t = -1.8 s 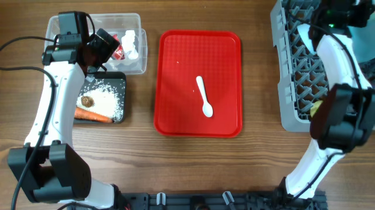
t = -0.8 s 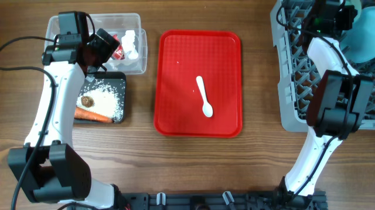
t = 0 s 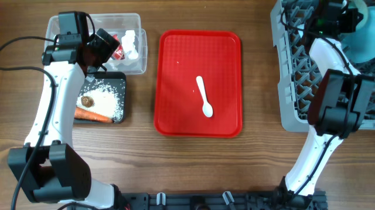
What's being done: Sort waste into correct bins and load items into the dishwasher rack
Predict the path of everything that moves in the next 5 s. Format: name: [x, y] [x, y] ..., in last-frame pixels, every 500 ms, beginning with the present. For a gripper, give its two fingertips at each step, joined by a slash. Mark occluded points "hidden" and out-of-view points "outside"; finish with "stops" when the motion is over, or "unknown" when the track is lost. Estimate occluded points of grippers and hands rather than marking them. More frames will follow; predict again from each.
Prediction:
white plastic spoon: [204, 97] [204, 97] [204, 97] [204, 97] [204, 97] [204, 97] [204, 97] [204, 97] [202, 98] [196, 101] [195, 102]
pale green bowl: [358, 14] [341, 25] [336, 29] [334, 29] [331, 28] stops
robot's right gripper: [360, 15]/[363, 15] [333, 12]/[353, 9] [334, 3]/[360, 1] outside [241, 28]/[266, 17] [195, 81]/[217, 70] [202, 104]/[217, 95] [204, 105]/[211, 100] [203, 115]/[210, 110] [208, 116]/[210, 115] [198, 95]/[211, 88]

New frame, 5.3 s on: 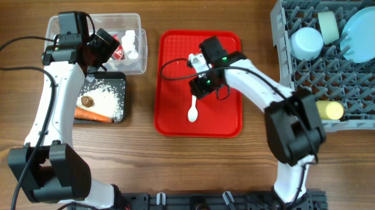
white plastic spoon: [194, 102] [203, 106] [216, 108] [219, 103] [278, 82] [338, 75] [337, 87] [333, 90] [330, 92] stops
robot's right gripper: [192, 94]/[204, 87] [204, 106]/[215, 100] [220, 108]/[222, 107] [220, 106]/[221, 106] [272, 43]/[273, 43] [347, 75]/[347, 76] [346, 88]/[346, 89] [350, 74]/[350, 80] [334, 49]/[348, 75] [294, 38]/[324, 43] [297, 57]/[334, 55]

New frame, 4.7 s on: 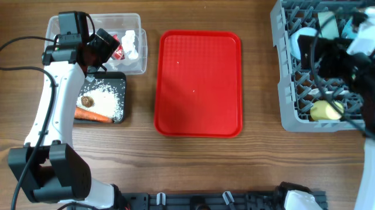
robot's left gripper: [95, 67]/[113, 44] [95, 67]/[113, 44] [95, 67]/[113, 44] [95, 67]/[113, 44] [95, 67]/[113, 44] [95, 67]/[113, 44] [95, 67]/[113, 44] [92, 71]/[119, 60] [93, 109]/[119, 101] [89, 110]/[117, 105] [92, 114]/[119, 109]
robot's right gripper: [299, 39]/[334, 41] [297, 60]/[338, 52] [260, 92]/[297, 78] [255, 110]/[288, 101] stops

